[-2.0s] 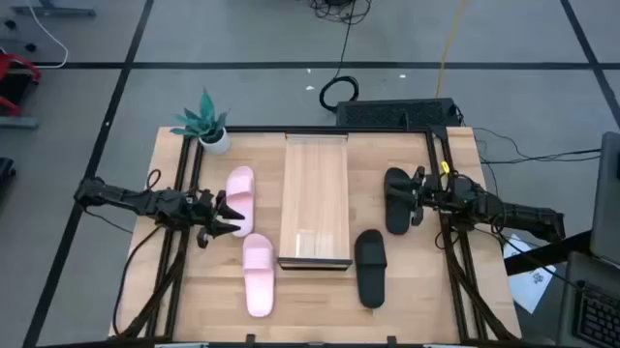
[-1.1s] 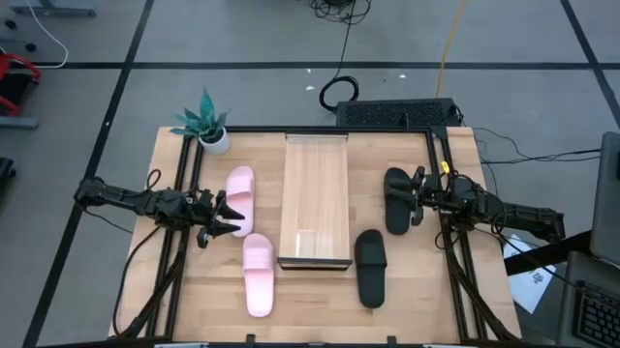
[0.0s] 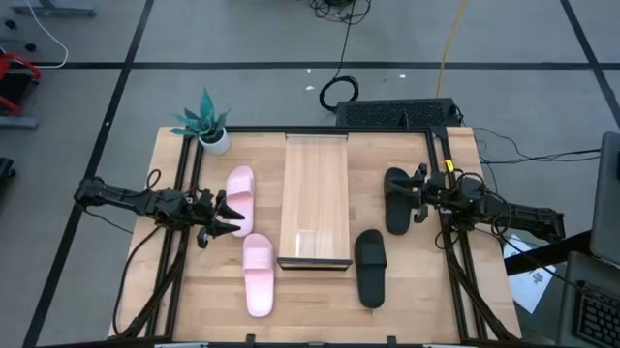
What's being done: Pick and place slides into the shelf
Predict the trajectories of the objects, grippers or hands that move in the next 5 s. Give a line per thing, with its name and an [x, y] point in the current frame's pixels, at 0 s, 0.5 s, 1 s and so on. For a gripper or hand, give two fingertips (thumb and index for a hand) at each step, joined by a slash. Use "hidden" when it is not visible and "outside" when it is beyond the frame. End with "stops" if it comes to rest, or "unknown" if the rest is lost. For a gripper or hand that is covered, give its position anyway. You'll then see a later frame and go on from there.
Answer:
robot's left gripper: [245, 220]/[241, 230] [243, 200]/[242, 209] [199, 162]/[192, 171] [172, 128]/[170, 139] [188, 128]/[193, 135] stops
robot's right gripper: [391, 189]/[391, 181] [423, 157]/[422, 151] [455, 146]/[455, 137] [426, 118]/[431, 106] [416, 154]/[420, 144] [399, 201]/[400, 193] [398, 208]/[400, 200] [398, 201]/[399, 193] stops

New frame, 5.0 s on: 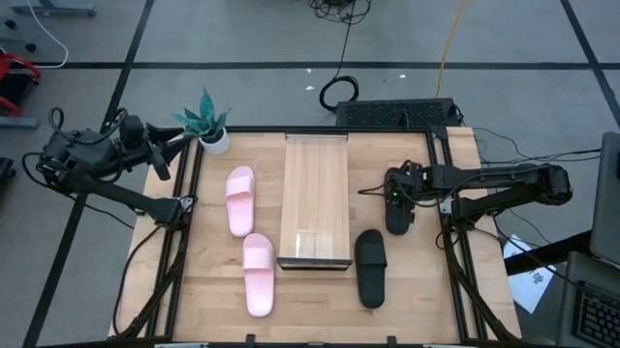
black slide sandal: [398, 200] [398, 200] [398, 200] [398, 200] [396, 191] [394, 183] [386, 173] [356, 159] [324, 155] [314, 156] [310, 149]
robot's right gripper: [396, 198]/[397, 190] [395, 201]/[396, 193] [397, 197]/[398, 189] [398, 194]/[400, 186] [400, 191]/[401, 185] [398, 190]/[398, 190] [392, 144]/[392, 144] [346, 128]/[346, 128] [312, 145]/[312, 145] [304, 151]/[304, 151] [298, 142]/[298, 141]

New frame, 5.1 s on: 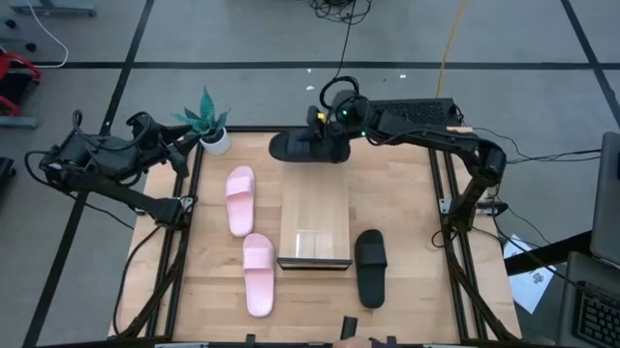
human hand: [337, 346]/[334, 343] [329, 346]/[333, 339] [325, 346]/[331, 339] [320, 346]/[329, 338] [317, 346]/[327, 337] [322, 346]/[328, 339] [326, 346]/[329, 340] [332, 346]/[335, 340] [337, 346]/[340, 339] [344, 346]/[346, 341] outside
robot's left gripper: [196, 126]/[204, 135] [196, 126]/[205, 135] [192, 122]/[202, 130] [194, 123]/[204, 131] [194, 123]/[204, 131] [195, 123]/[205, 131] [200, 126]/[209, 135] [200, 126]/[209, 135] [200, 126]/[209, 135] [206, 130]/[215, 139] [207, 130]/[216, 139]
robot's right gripper: [298, 140]/[298, 140] [301, 138]/[301, 138] [302, 142]/[302, 142] [300, 143]/[300, 143] [301, 146]/[301, 146] [301, 147]/[300, 146] [301, 150]/[299, 147] [302, 151]/[298, 146] [306, 149]/[301, 144] [310, 149]/[305, 144] [318, 145]/[313, 139]

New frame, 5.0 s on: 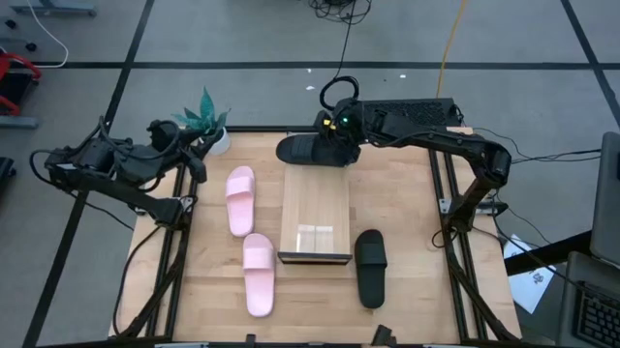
robot's right gripper: [318, 145]/[313, 139] [342, 124]/[340, 116] [389, 174]/[389, 165] [396, 241]/[394, 231] [385, 270]/[383, 261] [383, 266]/[383, 258] [383, 268]/[383, 260] [381, 271]/[381, 263] [382, 268]/[383, 260] [381, 271]/[382, 264] [379, 279]/[380, 272]

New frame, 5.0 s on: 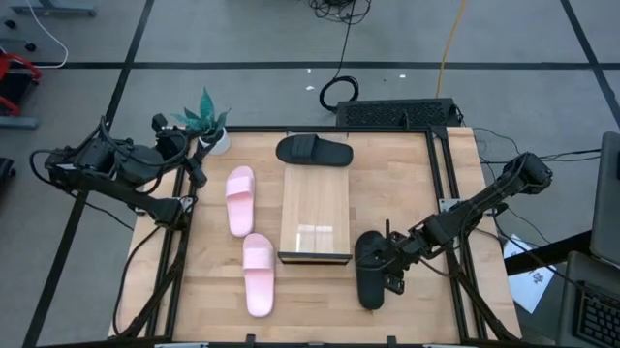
robot's left gripper: [209, 130]/[217, 143] [209, 130]/[217, 143] [209, 131]/[218, 142] [212, 134]/[221, 145] [223, 139]/[232, 150] stops
robot's right gripper: [379, 279]/[380, 272] [382, 277]/[383, 270] [386, 270]/[386, 261] [396, 290]/[397, 280] [383, 279]/[384, 271] [380, 282]/[381, 273] [394, 280]/[394, 271] [381, 289]/[380, 280] [378, 278]/[377, 270] [377, 273]/[377, 265] [373, 267]/[373, 259]

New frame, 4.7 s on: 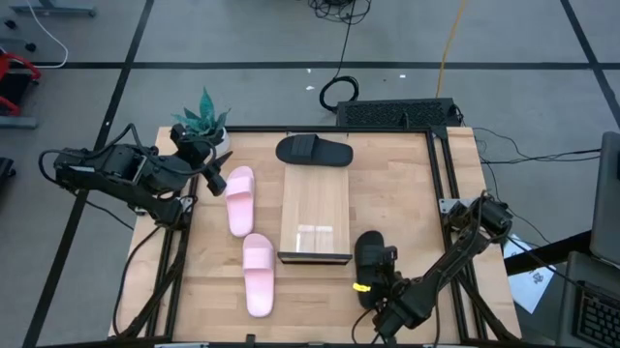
black slide sandal: [370, 270] [370, 270] [370, 270] [381, 266] [399, 260] [393, 221] [378, 217] [348, 209] [324, 193] [318, 188] [321, 194]
robot's left gripper: [224, 140]/[233, 151] [224, 140]/[233, 151] [224, 140]/[233, 151] [224, 140]/[233, 151] [224, 140]/[233, 151] [224, 140]/[233, 151] [239, 147]/[246, 159] [261, 171]/[263, 185] [259, 168]/[262, 177] [264, 164]/[268, 169] [275, 166]/[280, 166]
robot's right gripper: [375, 269]/[374, 261] [374, 267]/[374, 259] [373, 259]/[373, 252] [374, 251]/[374, 250] [400, 236]/[400, 236] [393, 197]/[393, 197] [379, 188]/[379, 188] [331, 188]/[331, 188] [308, 172]/[308, 172] [308, 176]/[308, 176] [312, 185]/[312, 185]

